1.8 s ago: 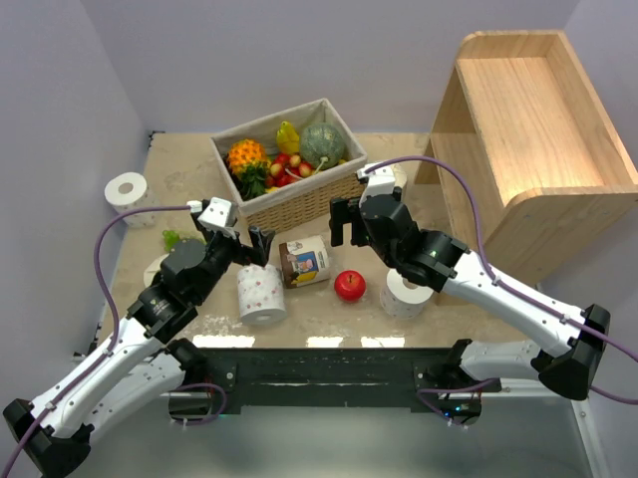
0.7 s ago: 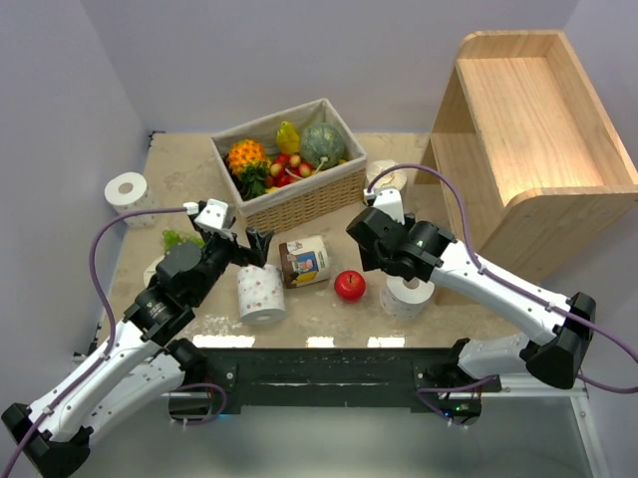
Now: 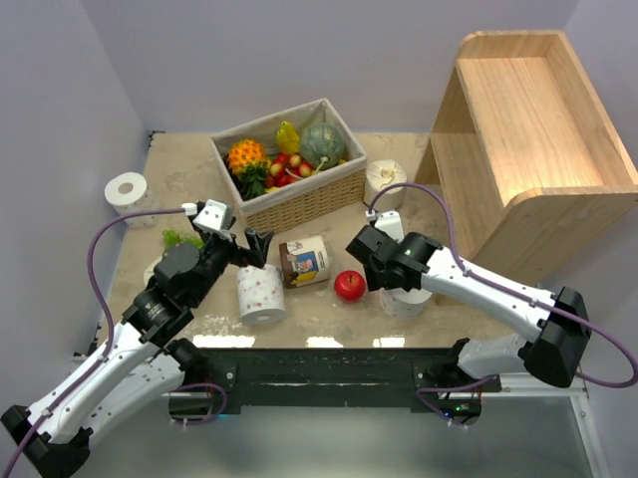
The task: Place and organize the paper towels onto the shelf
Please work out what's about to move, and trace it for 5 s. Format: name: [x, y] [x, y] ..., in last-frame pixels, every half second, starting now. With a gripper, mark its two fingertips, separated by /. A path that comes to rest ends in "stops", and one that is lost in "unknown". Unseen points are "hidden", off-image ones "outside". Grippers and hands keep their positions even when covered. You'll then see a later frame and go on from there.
white paper towel roll with red print: [406, 294] [406, 292] [398, 272] [381, 183] [436, 118] [509, 73] [517, 81] [512, 84] [511, 84] [513, 82] [517, 77]
robot's right gripper: [380, 280]/[406, 275] [384, 281]/[406, 279] [388, 275]/[400, 273] [363, 182]/[376, 177] [411, 88]/[426, 82] [474, 67]/[495, 63] [492, 57]/[516, 53] [478, 54]/[532, 44] [514, 66]/[575, 74] [489, 105]/[528, 108] [480, 101]/[510, 103]

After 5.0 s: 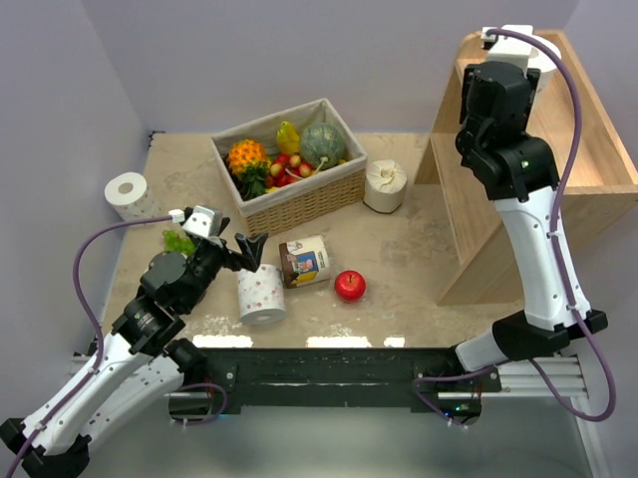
white paper towel roll with red print: [517, 77] [523, 59] [520, 51] stops
robot's left gripper: [231, 218]/[267, 232] [232, 219]/[268, 232] [233, 219]/[269, 232] [227, 229]/[264, 235] [213, 238]/[251, 239] [170, 217]/[210, 216] [170, 238]/[211, 234] stops
robot's right gripper: [486, 98]/[516, 101] [496, 80]/[523, 82] [492, 72]/[519, 74] [475, 89]/[512, 88] [375, 151]/[403, 138] [279, 292]/[295, 258] [261, 328]/[269, 294] [261, 319]/[268, 292] [255, 310]/[262, 290] [257, 296]/[262, 284] [260, 253]/[269, 243]

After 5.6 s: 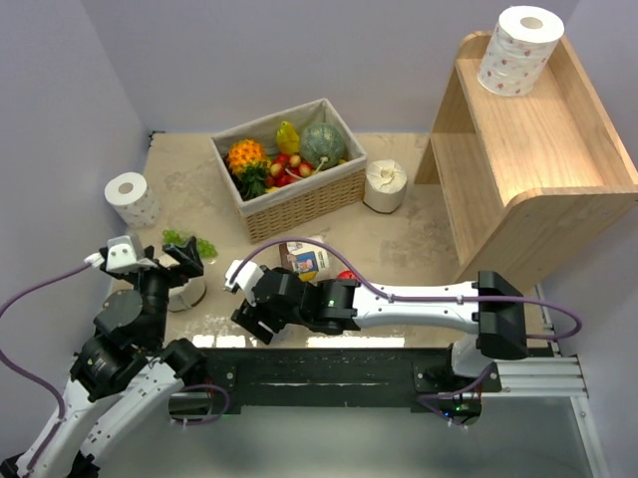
white paper towel roll with red print: [266, 312] [266, 312] [266, 312] [268, 309] [272, 300] [334, 174] [471, 107] [516, 94] [534, 95] [534, 88] [533, 88]
robot's right gripper: [249, 327]/[263, 300] [249, 326]/[266, 302] [249, 329]/[265, 307] [251, 330]/[265, 310] [260, 315]/[267, 305] [301, 190]/[313, 181] [435, 101]/[453, 95] [487, 87]/[508, 83] [499, 84]/[534, 79] [492, 65]/[549, 59] [481, 69]/[539, 63]

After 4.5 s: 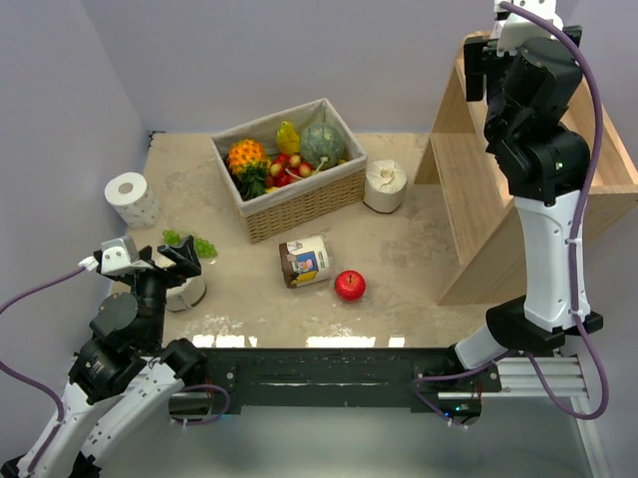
white paper towel roll with red print: [133, 200] [133, 200] [133, 200] [133, 200] [133, 200] [133, 200] [133, 200] [133, 200] [133, 200] [133, 186] [193, 203]
robot's left gripper: [150, 245]/[190, 235] [155, 243]/[195, 234] [189, 238]/[229, 234] [167, 189]/[201, 174] [113, 174]/[142, 156] [119, 183]/[145, 170] [122, 180]/[145, 170] [129, 188]/[150, 180] [134, 186]/[145, 182] [132, 167]/[144, 162] [196, 195]/[210, 195]
robot's right gripper: [491, 64]/[549, 59] [479, 69]/[537, 62] [373, 141]/[411, 123] [355, 214]/[382, 195] [346, 220]/[370, 203] [343, 223]/[366, 205] [344, 223]/[367, 206] [343, 226]/[366, 207] [344, 226]/[367, 207] [351, 223]/[377, 205] [367, 225]/[394, 206]

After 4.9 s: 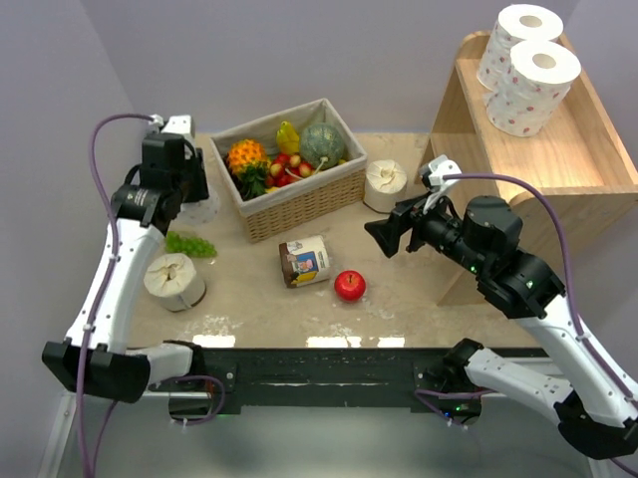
white paper towel roll with red print: [190, 194] [214, 257] [229, 267] [244, 277] [244, 277] [244, 277] [244, 277] [247, 278] [250, 269] [274, 219] [336, 154]
robot's left gripper: [190, 185]/[204, 184] [217, 252]/[229, 252] [238, 266]/[259, 266] [211, 219]/[247, 216] [164, 241]/[197, 224] [120, 253]/[149, 222] [118, 259]/[145, 227] [118, 259]/[145, 227] [120, 257]/[148, 225] [135, 243]/[166, 216] [182, 222]/[214, 210]
robot's right gripper: [366, 223]/[393, 204] [376, 226]/[405, 209] [375, 227]/[405, 210] [330, 236]/[353, 219] [247, 266]/[269, 246] [217, 288]/[239, 268] [219, 286]/[241, 268] [226, 287]/[244, 271] [240, 278]/[249, 270] [242, 231]/[252, 221] [308, 154]/[321, 145]

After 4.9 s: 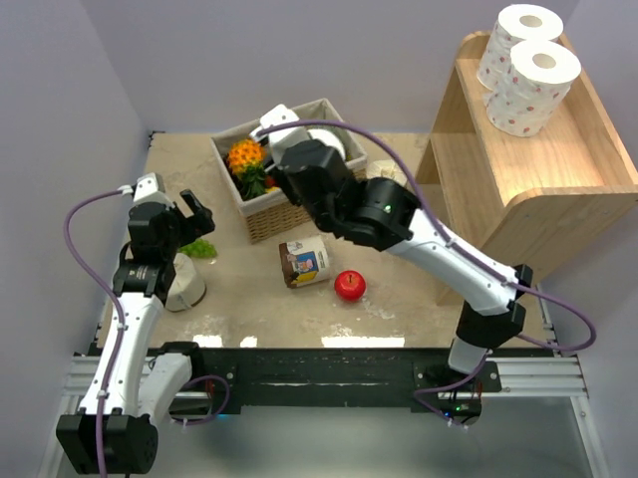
white paper towel roll with red print: [316, 161] [419, 128] [488, 131] [516, 136] [533, 136] [538, 135] [541, 132] [554, 130] [563, 128] stops
robot's left gripper: [176, 224]/[208, 211] [188, 217]/[220, 208] stops
robot's right gripper: [288, 170]/[301, 160] [388, 120]/[405, 113] [454, 115]/[474, 111] [492, 121]/[514, 119] [497, 124]/[519, 122] [508, 123]/[529, 122] [505, 119]/[538, 117] [501, 99]/[549, 95] [520, 91]/[582, 90] [512, 76]/[577, 73] [517, 86]/[573, 84]

